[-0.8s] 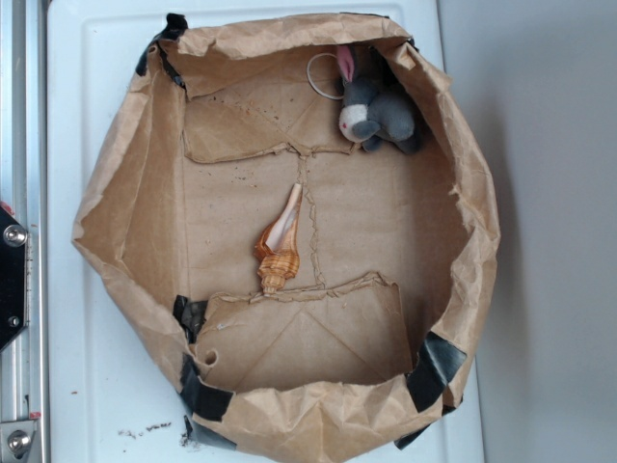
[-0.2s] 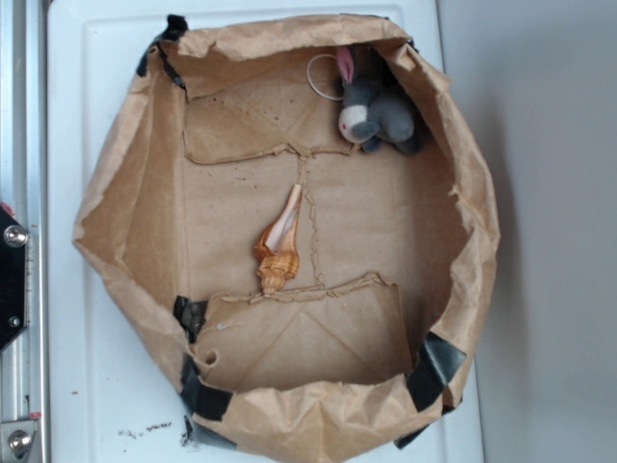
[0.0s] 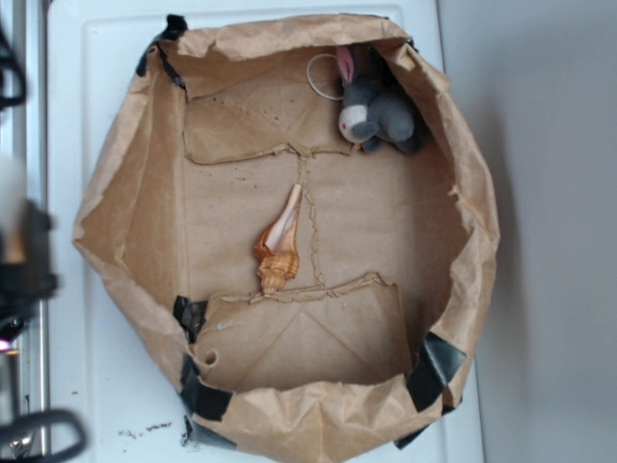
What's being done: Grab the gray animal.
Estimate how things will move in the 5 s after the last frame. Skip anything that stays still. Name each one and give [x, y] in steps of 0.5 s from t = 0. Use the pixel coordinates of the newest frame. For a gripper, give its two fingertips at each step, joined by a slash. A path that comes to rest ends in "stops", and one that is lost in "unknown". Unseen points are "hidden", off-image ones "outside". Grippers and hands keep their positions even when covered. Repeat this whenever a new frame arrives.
black robot gripper: outside [205, 236]/[220, 150] [246, 236]/[273, 154] [300, 214]/[332, 136] [329, 203]/[363, 129] [319, 210]/[351, 137] [308, 216]/[339, 145] [338, 177]/[355, 104] [361, 161]/[368, 90] [373, 154]/[376, 85] [373, 138]/[376, 93]

